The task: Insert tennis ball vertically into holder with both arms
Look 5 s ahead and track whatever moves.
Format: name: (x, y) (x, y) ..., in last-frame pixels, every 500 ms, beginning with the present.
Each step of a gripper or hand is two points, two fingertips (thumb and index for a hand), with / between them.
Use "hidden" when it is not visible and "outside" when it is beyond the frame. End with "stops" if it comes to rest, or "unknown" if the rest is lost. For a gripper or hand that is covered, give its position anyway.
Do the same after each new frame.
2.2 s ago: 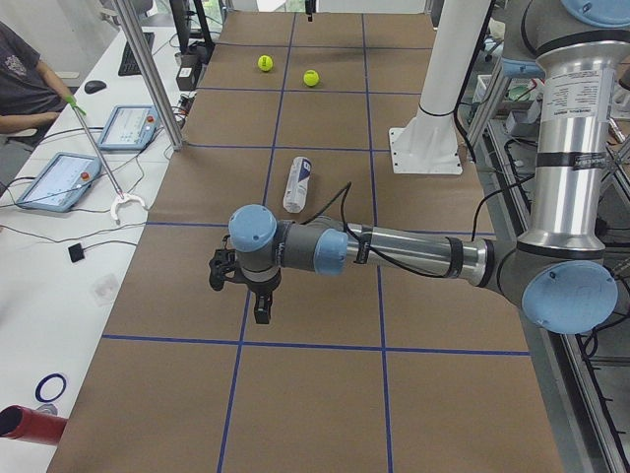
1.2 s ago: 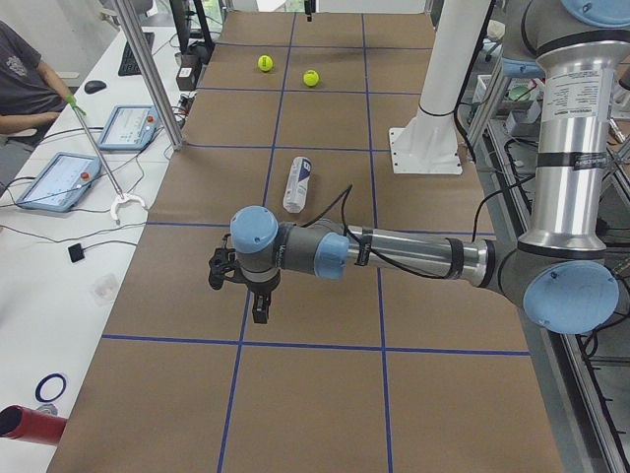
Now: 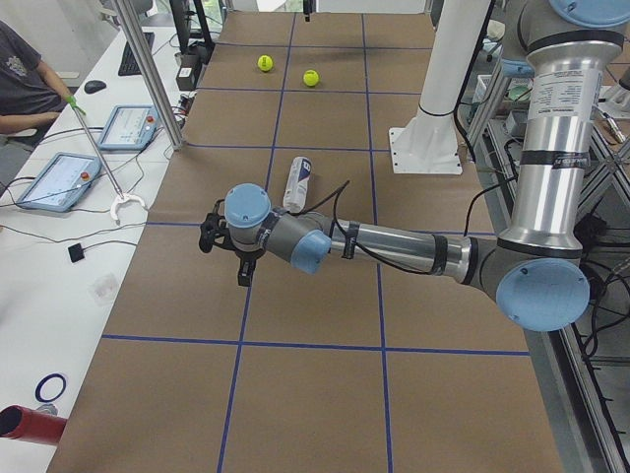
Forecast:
human hand on the right: (72, 101)/(77, 105) (72, 101)/(77, 105) (72, 101)/(77, 105) (72, 101)/(77, 105) (71, 100)/(76, 105) (71, 100)/(76, 105) (67, 101)/(71, 107) (59, 104)/(61, 111) (51, 107)/(51, 115) (33, 109)/(30, 116) (14, 110)/(9, 116)
robot's left gripper: (248, 277)/(255, 246) (241, 220)/(259, 197) (257, 166)/(278, 149) (274, 142)/(298, 134) (280, 144)/(304, 143) (287, 144)/(310, 147) (293, 150)/(315, 154) (292, 155)/(313, 160) (290, 160)/(312, 164) (290, 163)/(312, 167) (289, 165)/(310, 170)

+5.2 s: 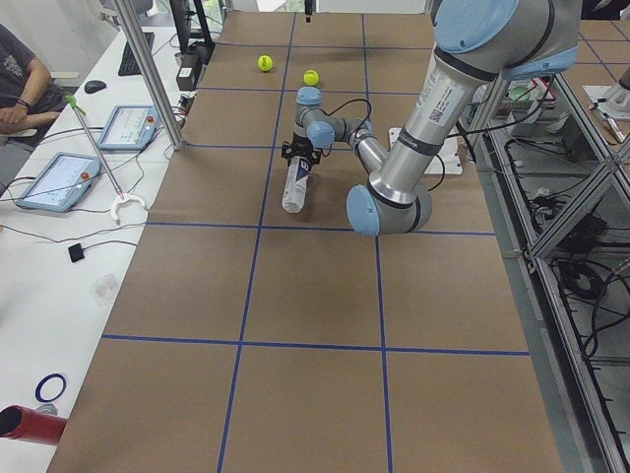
clear tennis ball can: (296, 184) (293, 164) (289, 144) (285, 123) (290, 111) (294, 100) (295, 100) (295, 101) stops
robot's left gripper: (289, 166)/(310, 170) (289, 163)/(308, 167) (283, 135)/(301, 140) (275, 95)/(293, 97) (277, 86)/(294, 83) (282, 77)/(299, 72) (283, 80)/(299, 74) (283, 81)/(300, 75) (283, 84)/(299, 77) stops
robot's right gripper: (310, 22)/(312, 15) (310, 22)/(312, 15) (309, 22)/(311, 16) (308, 22)/(309, 16) (308, 28)/(305, 23) (310, 42)/(307, 37) (314, 60)/(311, 53) (317, 72)/(314, 64) (313, 79)/(311, 69) stops

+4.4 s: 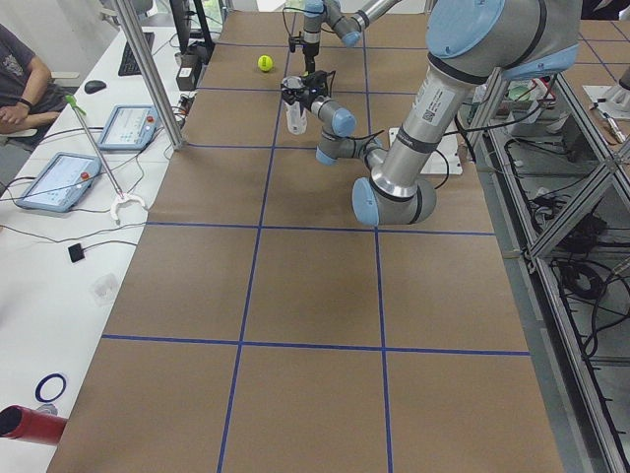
clear tennis ball can: (295, 105) (295, 105) (297, 109) (299, 113) (301, 117) (303, 119) stops
yellow tennis ball: (311, 78) (311, 78) (309, 79) (307, 79) (305, 79) (301, 73) (297, 67) (295, 71) (296, 79) (299, 85) (301, 91)
robot's left gripper: (282, 85)/(299, 79) (282, 86)/(299, 79) (282, 86)/(299, 80) (283, 94)/(300, 87) (287, 99)/(304, 92) (289, 101)/(305, 94) stops
robot's right gripper: (311, 82)/(309, 72) (312, 83)/(310, 73) (313, 83)/(311, 75) (314, 84)/(312, 78) (306, 83)/(304, 76) (299, 75)/(299, 70) (296, 70)/(297, 67) (293, 73)/(297, 70) (294, 84)/(298, 80) (297, 91)/(301, 86) (300, 96)/(303, 91)

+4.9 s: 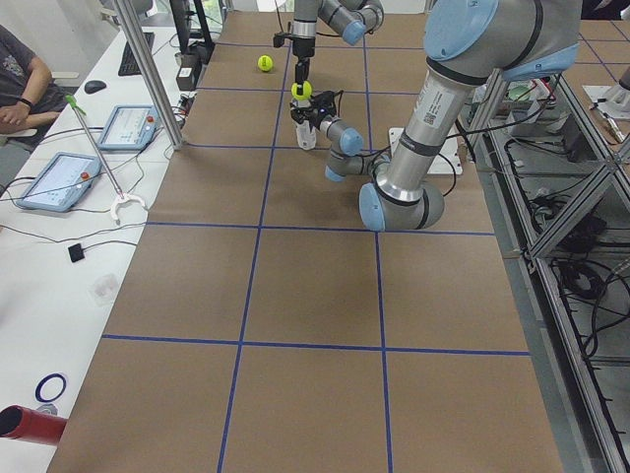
yellow tennis ball: (301, 91) (301, 92) (301, 95) (303, 114) (305, 134) (305, 141) stops
robot's right gripper: (300, 95)/(303, 91) (300, 97)/(304, 92) (300, 98)/(304, 93) (299, 97)/(304, 90) (298, 95)/(303, 88) (281, 76)/(285, 67) (262, 59)/(265, 49) (260, 59)/(263, 48) (263, 65)/(265, 54) (267, 70)/(269, 59) (266, 70)/(267, 61)

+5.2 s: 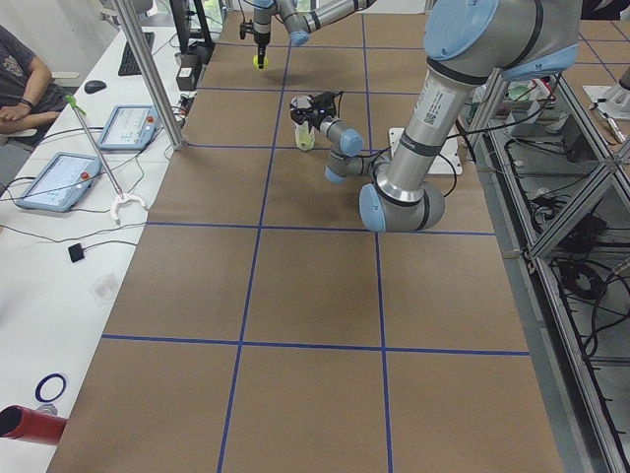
yellow tennis ball: (260, 61) (263, 58) (277, 71) (288, 82) (296, 89) (300, 104) (303, 120) (305, 129) stops
robot's left gripper: (291, 105)/(309, 97) (291, 105)/(309, 97) (291, 105)/(309, 97) (291, 105)/(309, 97) (291, 105)/(309, 97) (291, 105)/(309, 97) (291, 105)/(309, 98) (291, 106)/(309, 98) (291, 105)/(309, 98) (293, 103)/(313, 94) (290, 121)/(310, 109)
robot's right gripper: (263, 68)/(264, 59) (262, 64)/(266, 57) (278, 76)/(284, 72) (288, 90)/(295, 87) (294, 95)/(301, 92) (300, 97)/(306, 94) (302, 98)/(309, 94) (301, 95)/(310, 90) (301, 78)/(310, 74) (299, 67)/(307, 61) (298, 63)/(303, 55)

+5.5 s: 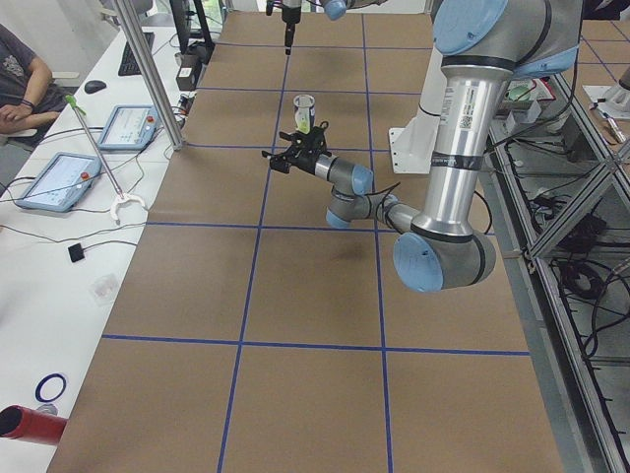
robot's left gripper: (262, 152)/(278, 135) (225, 183)/(239, 165) (199, 228)/(209, 208) (204, 249)/(210, 226) (217, 277)/(221, 250) (225, 317)/(231, 285) (253, 335)/(254, 301) (259, 329)/(254, 294) (266, 338)/(263, 303) (260, 351)/(264, 316) (254, 345)/(260, 310)
robot's right gripper: (289, 54)/(291, 45) (280, 43)/(281, 33) (277, 39)/(278, 30) (277, 31)/(277, 23) (281, 27)/(282, 18) (287, 24)/(287, 16) (291, 25)/(291, 16) (292, 25)/(293, 16) (294, 25)/(294, 16) (296, 23)/(297, 14) (298, 22)/(299, 13)

